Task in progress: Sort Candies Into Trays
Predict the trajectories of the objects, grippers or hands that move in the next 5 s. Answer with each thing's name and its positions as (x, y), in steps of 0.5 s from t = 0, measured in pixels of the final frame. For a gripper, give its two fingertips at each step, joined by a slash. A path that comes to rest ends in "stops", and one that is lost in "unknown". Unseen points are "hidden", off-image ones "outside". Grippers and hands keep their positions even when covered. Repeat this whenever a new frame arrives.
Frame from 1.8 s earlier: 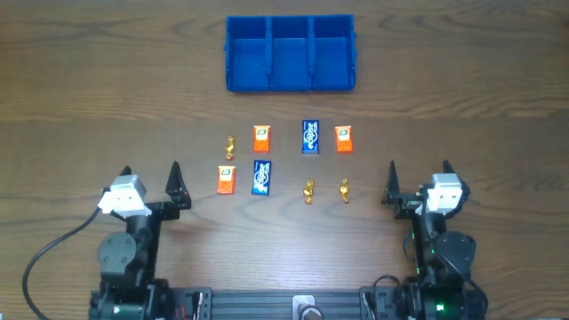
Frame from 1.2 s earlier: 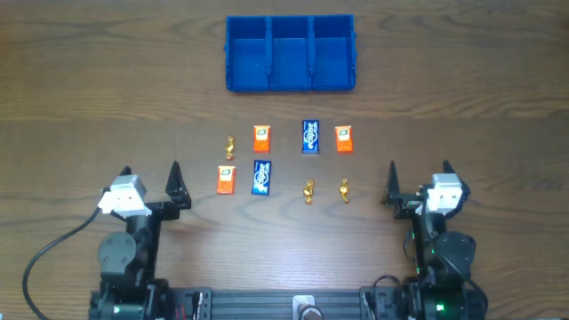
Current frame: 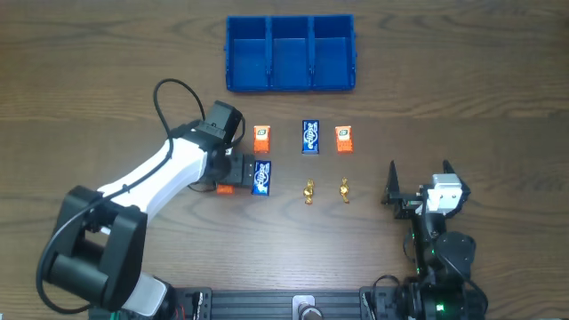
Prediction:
orange Tic Tac box: (226, 180) (226, 180) hidden hidden (252, 59) hidden (252, 59) stops
orange Tic Tac box: (261, 139) (261, 139) (261, 139) (261, 139) (261, 139) (261, 139) (261, 139) hidden hidden (245, 60) (247, 72)
left gripper: (212, 176)/(245, 178) (217, 179)/(236, 180) (224, 123)/(243, 124) (230, 74)/(250, 75) (233, 50)/(259, 52) (246, 85)/(276, 86) (252, 129)/(281, 130) (247, 99)/(271, 101) (240, 44)/(258, 47) (238, 39)/(263, 41) (297, 93)/(327, 94)

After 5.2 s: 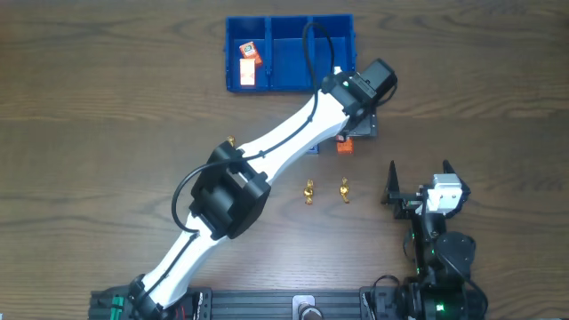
orange Tic Tac box: (344, 139) (344, 139) hidden hidden hidden (258, 73) stops
left gripper: (334, 130)/(365, 130) (335, 140)/(356, 140) (291, 50)/(309, 52) (221, 70)/(252, 68) (151, 91)/(195, 84) (113, 151)/(165, 147) (126, 165)/(176, 161) stops
right gripper: (392, 160)/(445, 160) (392, 160)/(445, 160) (392, 160)/(445, 160) (392, 160)/(445, 160) (392, 160)/(445, 160) (392, 160)/(445, 160) (392, 160)/(446, 159) (356, 159)/(405, 159) (265, 160)/(299, 161) (249, 171)/(274, 172) (252, 163)/(271, 164)

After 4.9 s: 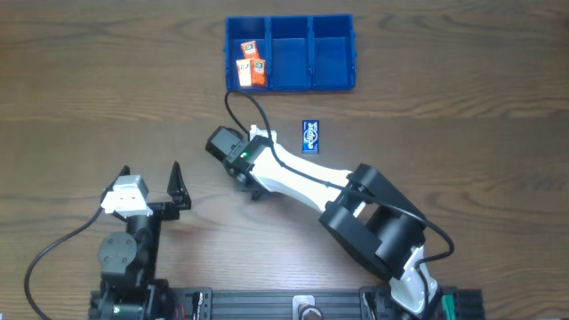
right gripper: (252, 179)/(270, 180) (259, 104)/(277, 105) (284, 69)/(303, 69) (293, 116)/(320, 116) (299, 136)/(322, 136) (296, 82)/(314, 82) (283, 49)/(303, 49) (267, 55)/(292, 55) (251, 62)/(280, 62) (241, 91)/(264, 91) (232, 119)/(249, 119)

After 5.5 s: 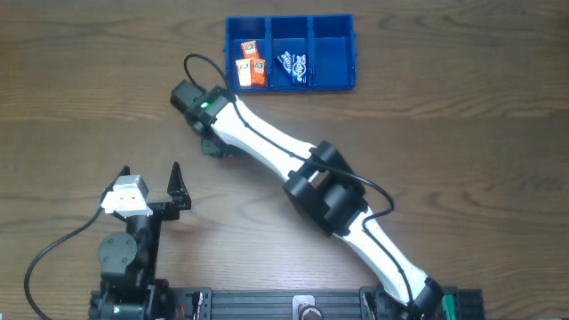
gold-wrapped candy: hidden hidden (309, 191) (309, 191) hidden hidden hidden hidden hidden (322, 60) (322, 60)
right gripper: (222, 148)/(233, 148) (284, 84)/(294, 84) (318, 61)/(330, 61) (306, 132)/(326, 132) (298, 178)/(321, 178) (301, 189)/(315, 189) (307, 169)/(318, 169) (321, 72)/(339, 72) (325, 73)/(347, 73) (330, 166)/(353, 166) (336, 187)/(350, 187)

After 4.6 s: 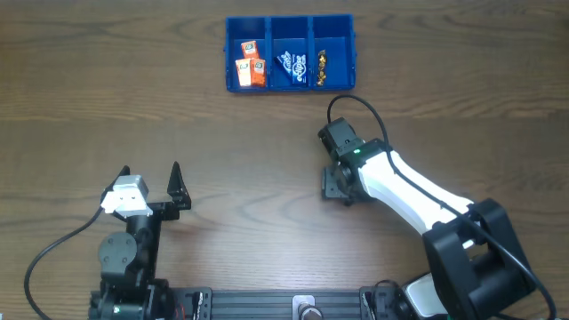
gold-wrapped candy: hidden hidden (344, 195) (341, 192) hidden hidden (328, 46) stops
right gripper: (332, 188)/(355, 188) (337, 187)/(349, 187) (336, 187)/(350, 187) (338, 168)/(348, 168) (337, 83)/(348, 83) (333, 55)/(351, 55) (379, 91)/(406, 91) (417, 124)/(469, 126) (395, 156)/(448, 157) (386, 163)/(438, 160) (385, 163)/(438, 159)

